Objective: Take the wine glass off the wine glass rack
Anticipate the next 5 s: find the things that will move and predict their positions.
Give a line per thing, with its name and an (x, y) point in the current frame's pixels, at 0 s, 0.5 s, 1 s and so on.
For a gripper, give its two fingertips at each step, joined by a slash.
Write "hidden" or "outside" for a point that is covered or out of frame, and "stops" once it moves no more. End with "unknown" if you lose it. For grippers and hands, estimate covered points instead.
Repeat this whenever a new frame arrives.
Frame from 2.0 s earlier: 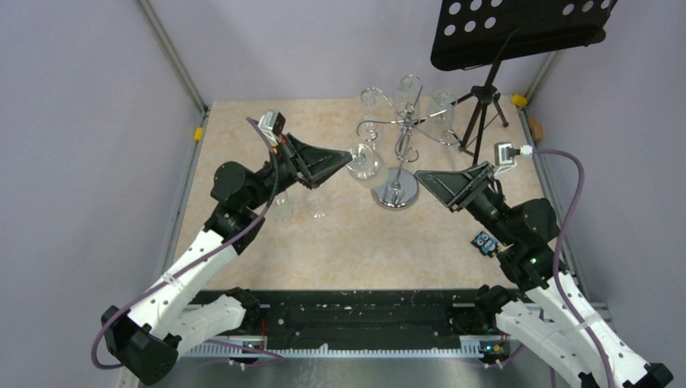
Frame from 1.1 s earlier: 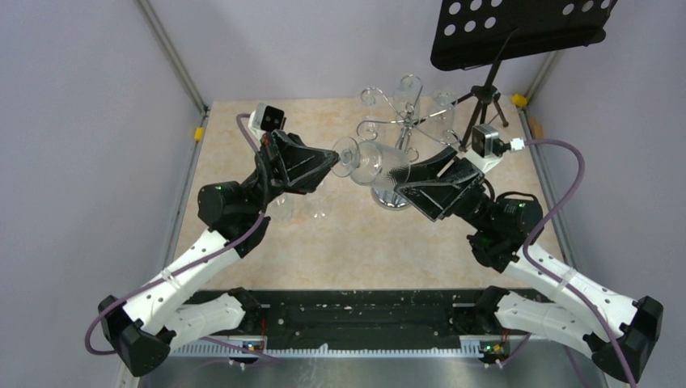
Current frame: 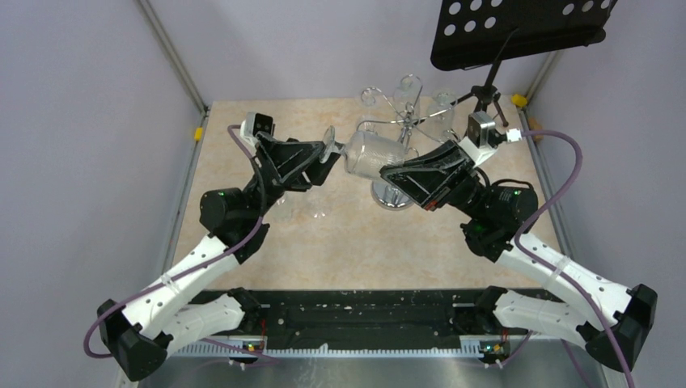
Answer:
short-stemmed clear glass goblet: (366, 152) (363, 148) hidden hidden hidden hidden (350, 206) stops
robot's left gripper: (338, 146)/(322, 142) (282, 166)/(294, 159) (229, 177)/(253, 166) (226, 177)/(252, 166) (226, 177)/(253, 166) (227, 177)/(254, 167) (230, 177)/(258, 167) (269, 162)/(297, 157) (331, 117)/(351, 108) (357, 106)/(365, 99) (358, 96)/(365, 90)
robot's right gripper: (384, 171)/(384, 171) (367, 162)/(367, 162) (335, 211)/(335, 211) (345, 220)/(345, 220) (348, 214)/(348, 214) (343, 210)/(346, 207) (331, 198)/(338, 191) (357, 145)/(367, 139) (403, 148)/(419, 145) (418, 150)/(433, 149) (413, 154)/(429, 152)

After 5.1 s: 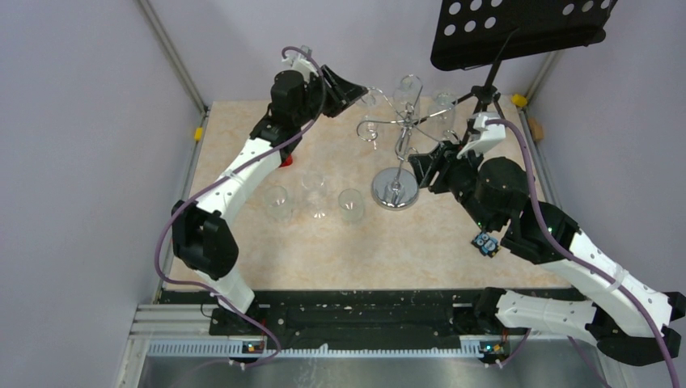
clear wine glass: (370, 110) (368, 108) (369, 107) (367, 103) (371, 100) (375, 107) (352, 116) (332, 137) (333, 177) (338, 182) (347, 178)
robot's left gripper: (359, 94)/(365, 88) (360, 92)/(360, 92) (363, 90)/(363, 90) (362, 78)/(362, 78) (370, 77)/(370, 77) (375, 89)/(375, 89) (345, 96)/(345, 96) (315, 127)/(315, 127) (323, 161)/(323, 161) (325, 170)/(325, 170) (314, 166)/(315, 165)
robot's right gripper: (412, 154)/(427, 153) (409, 156)/(423, 154) (406, 157)/(421, 156) (405, 157)/(419, 156) (405, 158)/(420, 156) (403, 159)/(419, 156) (393, 167)/(416, 160) (353, 173)/(370, 154) (331, 192)/(338, 167) (326, 187)/(326, 187) (346, 167)/(346, 166)

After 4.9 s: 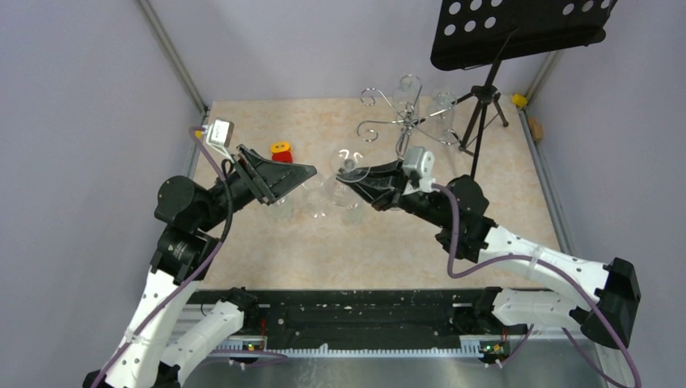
clear wine glass: (344, 182) (363, 151) (357, 152) (345, 151) (342, 152) (307, 140) (256, 122) hidden hidden (245, 198) (244, 204)
robot's left gripper: (314, 167)/(316, 165) (322, 163)/(322, 161) (326, 163)/(318, 164) (327, 162)/(319, 162) (329, 158)/(325, 157) (325, 149)/(325, 149) (284, 114)/(285, 114) (245, 138)/(247, 138) (247, 163)/(248, 162) (251, 189)/(252, 189) (249, 193)/(250, 193)
robot's right gripper: (340, 172)/(340, 171) (391, 126)/(391, 126) (385, 123)/(386, 122) (377, 123)/(377, 123) (377, 126)/(377, 126) (373, 138)/(375, 130) (382, 154)/(388, 140) (381, 151)/(399, 138) (402, 155)/(425, 144) (411, 153)/(435, 144) (413, 157)/(436, 148)

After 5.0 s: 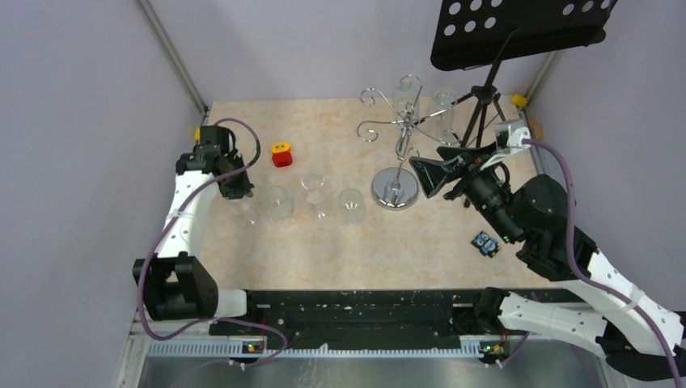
robot's left gripper: (249, 194)/(250, 193) (250, 191)/(253, 190) (244, 183)/(254, 180) (221, 159)/(253, 149) (228, 150)/(260, 144) (239, 148)/(268, 145) (239, 151)/(268, 147) (230, 151)/(261, 146) stops
robot's right gripper: (413, 156)/(436, 148) (417, 157)/(441, 149) (416, 159)/(440, 151) (389, 130)/(420, 122) (460, 95)/(476, 98) (460, 94)/(466, 98) (457, 91)/(459, 93) (456, 91)/(459, 94) (453, 90)/(456, 92) stops

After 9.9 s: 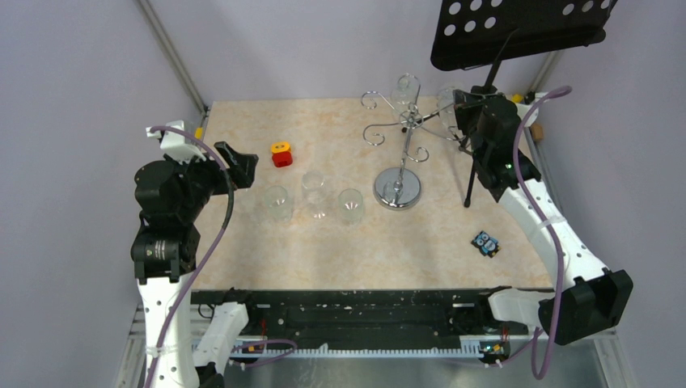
clear wine glass: (447, 107) (442, 110) (439, 108) (436, 106) (431, 102) (430, 99) (434, 96) (450, 95) (473, 94) (484, 127) (468, 184)
robot's left gripper: (222, 158)/(255, 154) (222, 159)/(255, 154) (222, 159)/(255, 154) (224, 159)/(256, 154) (227, 160)/(258, 155) (227, 160)/(258, 155) (226, 160)/(258, 155) (226, 160)/(258, 155) (227, 160)/(259, 156) (250, 161)/(277, 163) (301, 176)/(309, 189)
robot's right gripper: (457, 92)/(457, 92) (449, 95)/(449, 95) (443, 92)/(443, 92) (441, 93)/(441, 93) (436, 92)/(436, 92) (434, 83)/(434, 83) (445, 79)/(445, 79) (461, 79)/(461, 79) (486, 89)/(486, 89) (494, 131)/(494, 131) (466, 179)/(466, 179)

